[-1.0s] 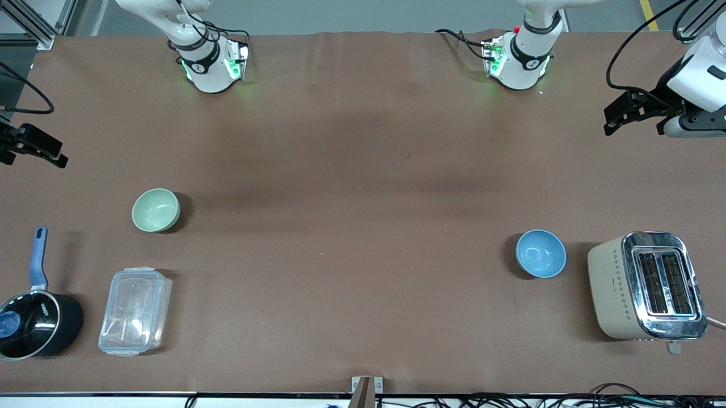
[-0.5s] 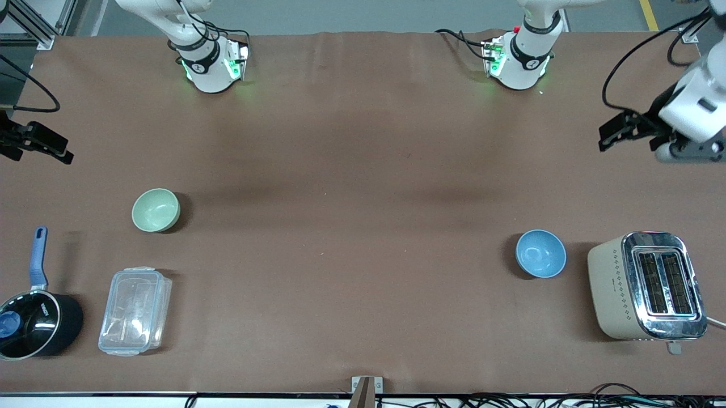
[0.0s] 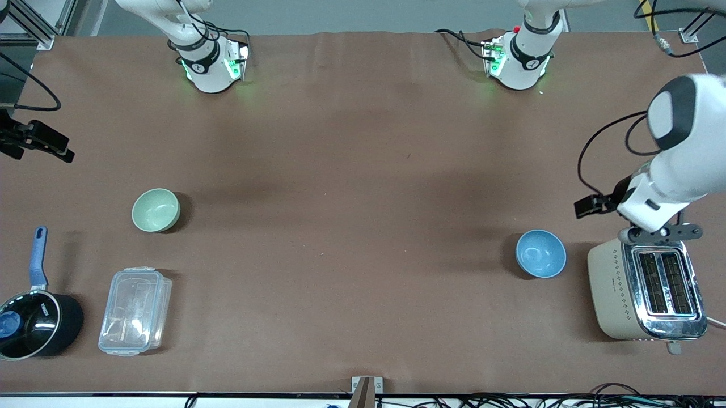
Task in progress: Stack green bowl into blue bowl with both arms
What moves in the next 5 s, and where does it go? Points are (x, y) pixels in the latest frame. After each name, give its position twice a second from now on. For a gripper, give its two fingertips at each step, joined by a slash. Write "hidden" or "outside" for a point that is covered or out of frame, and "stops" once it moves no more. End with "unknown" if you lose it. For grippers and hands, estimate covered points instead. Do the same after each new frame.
green bowl: (155, 211) (155, 211) (155, 211) (155, 211) (155, 211) (147, 210) (125, 208) (103, 206) (108, 198) (179, 189) (241, 202)
blue bowl: (541, 254) (541, 254) (541, 254) (540, 254) (535, 255) (505, 248) (435, 231) (366, 213) (332, 207) stops
robot's left gripper: (579, 215)/(618, 212) (557, 238)/(591, 232) (550, 246)/(579, 241) (549, 251)/(571, 247) (558, 251)/(560, 251) (538, 250)/(539, 249) (460, 230)/(461, 229) (380, 205)/(382, 205) (350, 201)/(352, 200) (345, 212)/(361, 208) (421, 238)/(457, 225)
robot's right gripper: (24, 156)/(71, 159) (28, 168)/(71, 172) (63, 190)/(98, 193) (99, 207)/(128, 210) (125, 211)/(148, 212) (139, 210)/(147, 210) (138, 208)/(139, 208) (90, 210)/(91, 210) (78, 202)/(80, 202) (150, 189)/(152, 189) (217, 203)/(219, 203)

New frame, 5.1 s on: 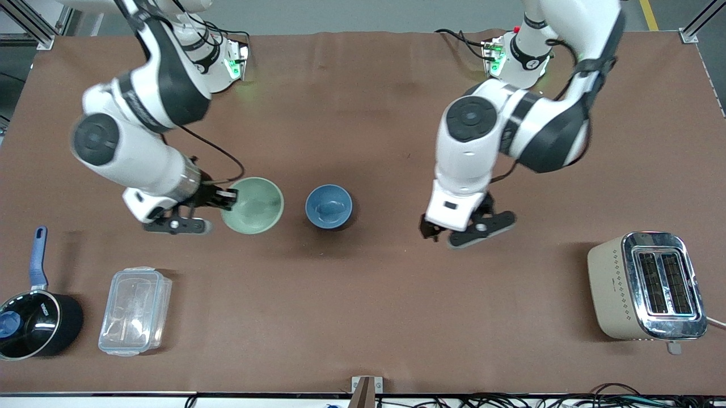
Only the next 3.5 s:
green bowl: (252, 205) (303, 208) (312, 207) (321, 205) (328, 204) stops
robot's left gripper: (438, 238)/(474, 224) (514, 227)/(556, 216) (574, 206)/(621, 199) (600, 170)/(648, 167) (597, 147)/(645, 145) (594, 144)/(642, 142) stops
robot's right gripper: (231, 206)/(233, 206) (282, 209)/(284, 209) (303, 205)/(304, 204) (305, 204)/(306, 204) (305, 205)/(309, 205) (291, 208)/(316, 207) (171, 211)/(208, 213) (59, 181)/(101, 183)

